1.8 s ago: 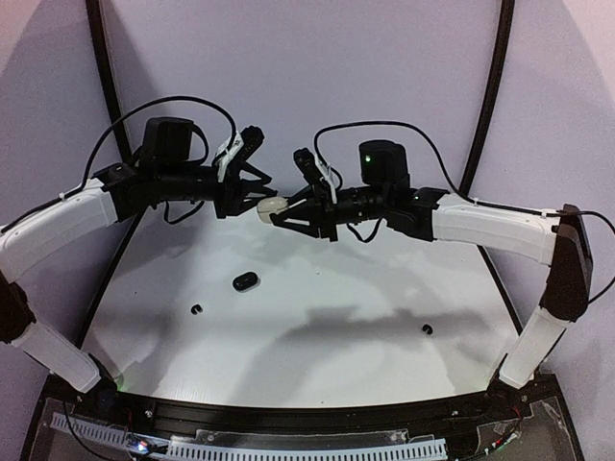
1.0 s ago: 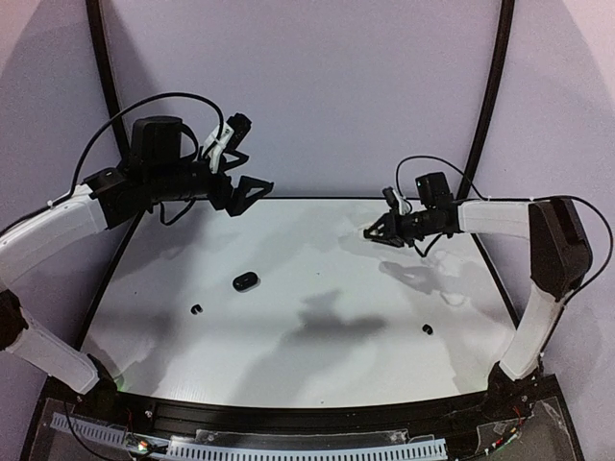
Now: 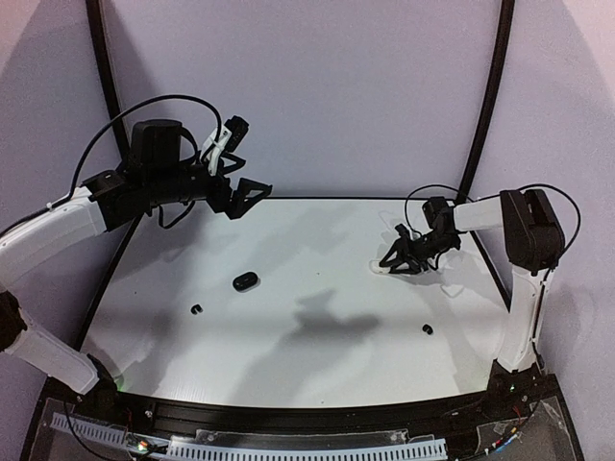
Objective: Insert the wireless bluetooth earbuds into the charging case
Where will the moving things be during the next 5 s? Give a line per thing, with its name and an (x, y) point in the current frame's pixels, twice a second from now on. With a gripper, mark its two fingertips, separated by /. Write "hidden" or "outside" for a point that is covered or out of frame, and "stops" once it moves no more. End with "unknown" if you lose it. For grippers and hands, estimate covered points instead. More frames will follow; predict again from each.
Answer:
black earbud charging case: (245, 281) (245, 281) (245, 281) (245, 281) (251, 272) (270, 222) (263, 178) (262, 154) (271, 167) (261, 155) (261, 155)
left gripper: (245, 161)/(271, 187) (246, 202)/(268, 223) (243, 246)/(259, 262) (240, 274)/(251, 287) (246, 267)/(255, 278) (264, 219)/(270, 232) (259, 177)/(263, 186) (259, 153)/(264, 162) (267, 166)/(277, 179) (258, 157)/(269, 167) (258, 157)/(269, 167)
right gripper: (381, 263)/(389, 272) (387, 221)/(386, 228) (376, 205)/(370, 211) (360, 210)/(353, 216) (355, 203)/(347, 210) (347, 164)/(337, 173) (343, 143)/(332, 155) (331, 138)/(320, 150) (302, 159)/(288, 166) (282, 152)/(268, 160) (270, 144)/(256, 150)

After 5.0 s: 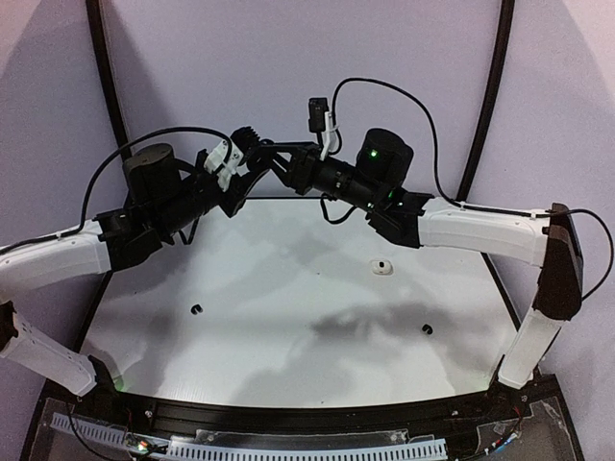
black earbud charging case: (260, 155) (289, 162) (299, 180) (298, 191) (283, 169) (269, 145) (268, 137) (270, 140) (271, 168) (272, 186) (272, 187)
left gripper: (258, 157)/(269, 167) (274, 168)/(281, 193) (288, 178)/(294, 203) (293, 184)/(298, 202) (278, 167)/(283, 178) (265, 148)/(272, 155) (263, 141)/(272, 149) (264, 144)/(273, 151) (266, 166)/(272, 179) (267, 180)/(272, 197) (267, 181)/(271, 198)
right gripper: (269, 144)/(256, 150) (294, 149)/(285, 159) (298, 165)/(297, 178) (292, 176)/(296, 189) (306, 170)/(306, 187) (306, 157)/(300, 177) (283, 141)/(272, 161) (280, 143)/(265, 166) (281, 149)/(273, 171) (278, 157)/(276, 178) (273, 167)/(274, 182)

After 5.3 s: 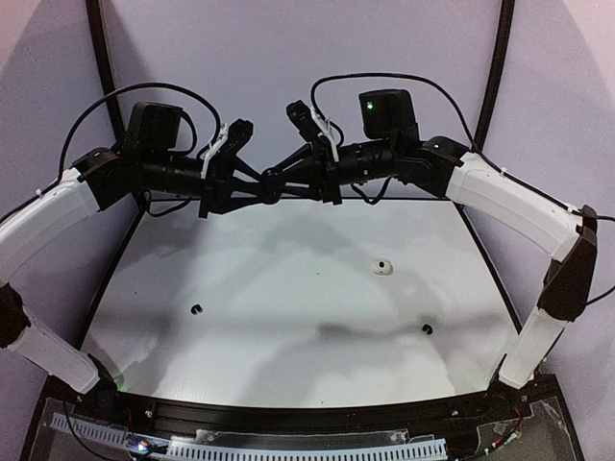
black earbud charging case: (271, 185) (297, 157) (300, 134) (296, 128) (294, 140) (293, 155) (292, 170) (295, 170) (297, 164) (294, 160) (292, 160)
left gripper: (266, 181)/(271, 198) (255, 154)/(261, 176) (271, 135)/(271, 152) (281, 129)/(285, 144) (283, 139)/(287, 153) (283, 150)/(286, 166) (283, 162)/(286, 178) (280, 165)/(284, 187) (277, 162)/(284, 186) (276, 155)/(285, 175) (276, 155)/(285, 176)
right gripper: (270, 172)/(272, 183) (304, 143)/(298, 154) (312, 120)/(303, 134) (309, 115)/(300, 130) (306, 128)/(298, 145) (302, 145)/(297, 164) (299, 161)/(296, 182) (305, 163)/(300, 183) (310, 157)/(301, 178) (308, 154)/(298, 174) (305, 154)/(295, 175)

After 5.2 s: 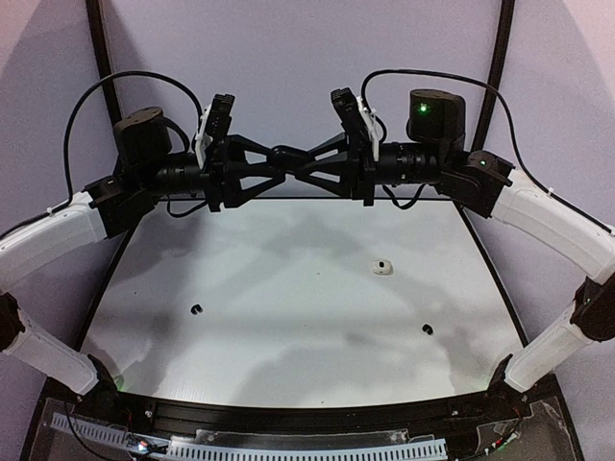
black earbud charging case: (291, 160) (287, 158) (286, 158) (287, 171) (287, 173) (286, 175) (285, 178) (288, 183) (290, 186) stops
left gripper: (276, 155)/(285, 177) (274, 155)/(284, 173) (274, 155)/(284, 172) (275, 166)/(284, 185) (274, 167)/(284, 187) (273, 168)/(283, 188) (273, 171)/(283, 191) (274, 179)/(283, 199) (275, 183)/(284, 203) stops
right gripper: (305, 155)/(294, 175) (301, 151)/(290, 172) (298, 151)/(288, 174) (294, 151)/(289, 176) (291, 151)/(286, 178) (290, 159)/(284, 182) (289, 164)/(283, 185) (296, 158)/(289, 177) (300, 154)/(292, 173) (299, 158)/(293, 175) (296, 166)/(294, 181)

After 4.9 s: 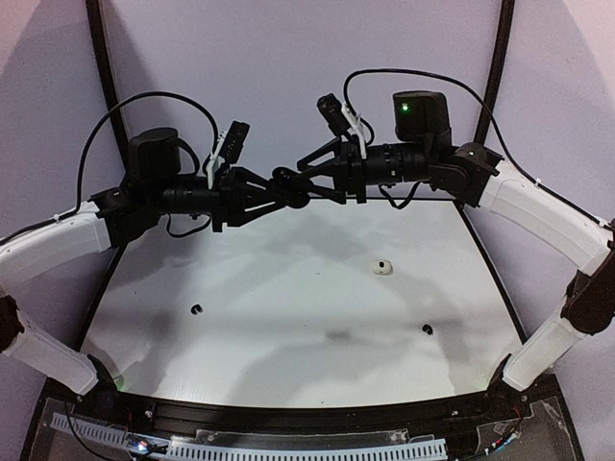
left gripper: (275, 186)/(285, 204) (271, 189)/(281, 207) (270, 197)/(279, 217) (273, 188)/(278, 213) (273, 184)/(280, 208) (272, 181)/(282, 202) (272, 179)/(284, 199) stops
right gripper: (297, 164)/(294, 181) (293, 176)/(291, 187) (291, 184)/(290, 193) (295, 175)/(293, 185) (295, 171)/(295, 181) (296, 166)/(297, 177) (296, 163)/(299, 174) stops

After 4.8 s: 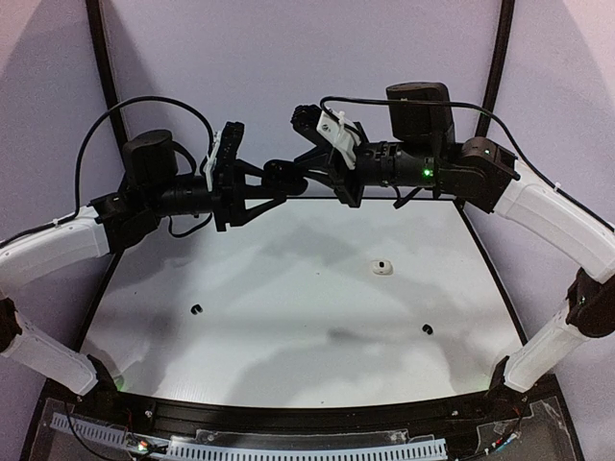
black earbud charging case: (284, 178) (284, 179) (284, 189) (283, 197) (281, 205) (281, 205) (281, 211) (275, 214) (269, 212) stops
left gripper: (271, 176)/(286, 199) (271, 177)/(285, 198) (271, 187)/(285, 208) (270, 195)/(283, 217) (268, 203)/(280, 224) (269, 203)/(282, 223) (269, 211)/(281, 228) (264, 214)/(277, 231) (258, 214)/(270, 230) stops
right gripper: (294, 159)/(297, 170) (294, 160)/(297, 170) (293, 165)/(293, 177) (291, 174)/(290, 186) (288, 186)/(287, 197) (287, 186)/(284, 203) (346, 137)/(331, 151) (418, 234)/(419, 240) (437, 320)/(454, 328) (428, 325)/(442, 330) (426, 325)/(434, 327)

